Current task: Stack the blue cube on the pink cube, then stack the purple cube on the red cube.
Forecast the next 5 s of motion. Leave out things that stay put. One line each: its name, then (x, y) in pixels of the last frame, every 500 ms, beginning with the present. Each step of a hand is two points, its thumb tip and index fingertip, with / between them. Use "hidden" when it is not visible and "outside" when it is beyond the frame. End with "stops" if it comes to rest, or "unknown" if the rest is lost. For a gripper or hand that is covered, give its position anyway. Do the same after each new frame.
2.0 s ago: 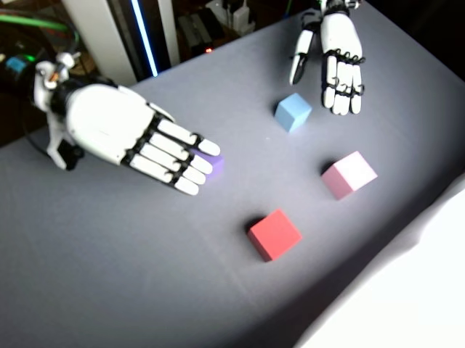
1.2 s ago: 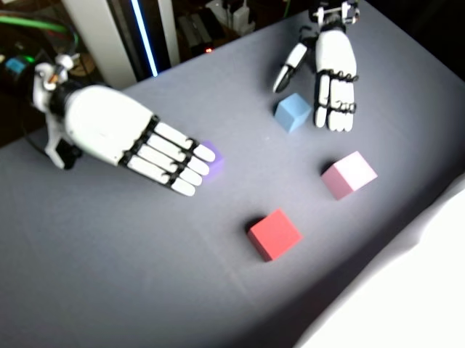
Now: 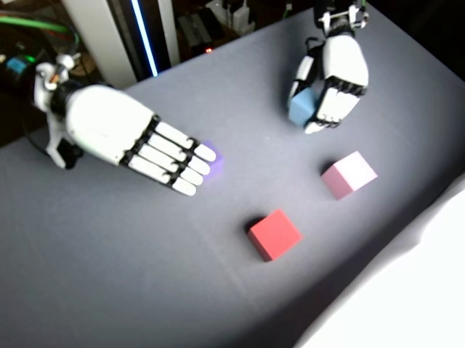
blue cube: (306, 107) (335, 124) (354, 141) (363, 146) (365, 150) (367, 149) (367, 149) (368, 151) stops
right robot hand: (291, 106)/(307, 131) (318, 123)/(341, 151) (332, 141)/(360, 165) (339, 146)/(368, 171) (339, 150)/(368, 175) (342, 149)/(371, 174) (342, 150)/(371, 174) (342, 152)/(371, 175) (343, 154)/(377, 187) (339, 153)/(386, 192) (329, 141)/(392, 178)

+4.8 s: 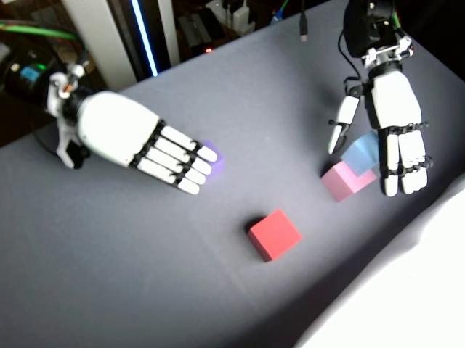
left robot hand: (171, 141)/(216, 159) (172, 140)/(217, 157) (173, 140)/(218, 155) (179, 145)/(219, 162) (191, 150)/(224, 165) (229, 158)/(265, 164) (269, 193)/(309, 202) (280, 223)/(321, 245) (280, 220)/(319, 245) (280, 217)/(330, 248) (280, 214)/(344, 251)
right robot hand: (332, 152)/(391, 194) (324, 123)/(395, 154) (316, 94)/(392, 111) (310, 75)/(374, 83) (307, 63)/(362, 68) (307, 63)/(358, 71) (303, 67)/(350, 78) (297, 68)/(341, 81) (293, 68)/(338, 84) stops

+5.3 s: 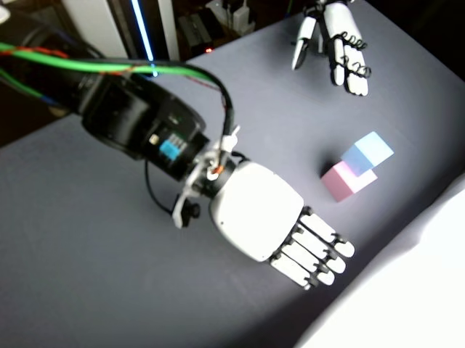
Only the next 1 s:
left robot hand: (280, 212)/(352, 253) (260, 179)/(335, 206) (243, 154)/(321, 169)
right robot hand: (295, 68)/(339, 84) (295, 65)/(342, 79) (296, 62)/(344, 75)

